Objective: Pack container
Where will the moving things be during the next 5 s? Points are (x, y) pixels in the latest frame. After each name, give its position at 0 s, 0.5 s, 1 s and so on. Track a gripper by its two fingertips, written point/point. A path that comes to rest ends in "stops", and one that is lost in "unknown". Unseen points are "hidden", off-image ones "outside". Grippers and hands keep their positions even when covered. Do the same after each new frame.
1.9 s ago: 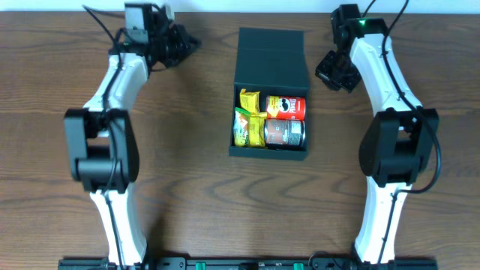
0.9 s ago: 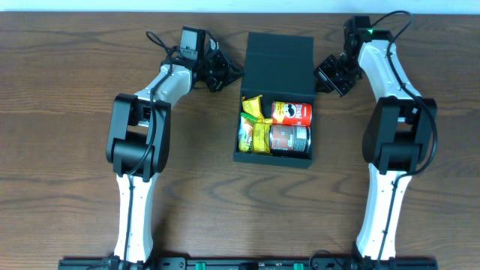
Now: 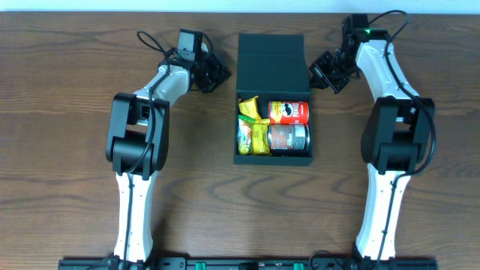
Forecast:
dark green box with hinged lid: (273, 100) (270, 97) (268, 86) (269, 79) (268, 95) (267, 121) stops
left gripper: (230, 72)/(229, 75) (230, 61)/(229, 64) (230, 46)/(229, 50) (234, 41)/(234, 44) (241, 42)/(241, 45) (247, 37)/(247, 40) (251, 0)/(250, 3) outside (191, 6)/(184, 21) (204, 54)/(199, 70) (205, 103)/(198, 122)
right gripper: (310, 81)/(312, 86) (306, 73)/(308, 78) (306, 59)/(307, 64) (307, 55)/(307, 60) (305, 60)/(305, 64) (303, 62)/(304, 65) (317, 46)/(319, 49) (352, 57)/(356, 69) (347, 61)/(351, 73) (346, 72)/(345, 92) (340, 106)/(339, 119)

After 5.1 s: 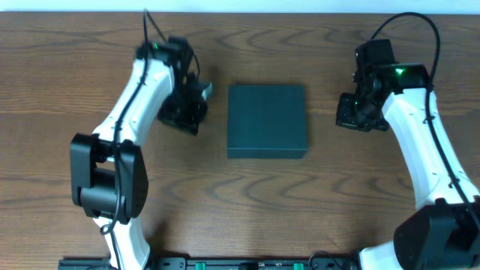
dark green box with hinged lid: (267, 121) (267, 121) (266, 120) (263, 118) (263, 112) (263, 106) (263, 103) stops
left gripper: (204, 113)/(197, 132) (212, 122)/(208, 137) (228, 110)/(226, 124) (230, 102)/(229, 113) (230, 97)/(229, 107) (230, 92)/(229, 102) (228, 88)/(226, 97) (221, 84)/(220, 93) (183, 73)/(181, 83) (171, 73)/(168, 100) (99, 176)/(145, 184)
right gripper: (339, 114)/(337, 124) (325, 120)/(324, 128) (308, 119)/(308, 125) (301, 110)/(301, 115) (300, 105)/(301, 110) (300, 99)/(301, 104) (301, 95)/(303, 100) (305, 92)/(307, 97) (343, 83)/(346, 90) (363, 86)/(365, 99) (385, 156)/(435, 161)

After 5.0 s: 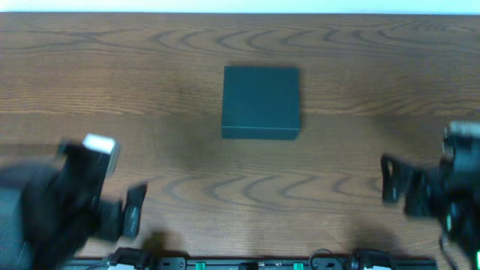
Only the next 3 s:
left gripper: (99, 176)/(145, 184) (66, 222)/(123, 226) (86, 174)/(139, 175) (111, 148)/(157, 146) (112, 170)/(157, 167) (101, 170)/(144, 159) (89, 170)/(131, 150)
right gripper: (385, 156)/(435, 161) (367, 201)/(424, 195) (348, 175)/(399, 166) (339, 150)/(382, 148) (337, 156)/(377, 161) (335, 154)/(376, 156) (334, 153)/(375, 151)

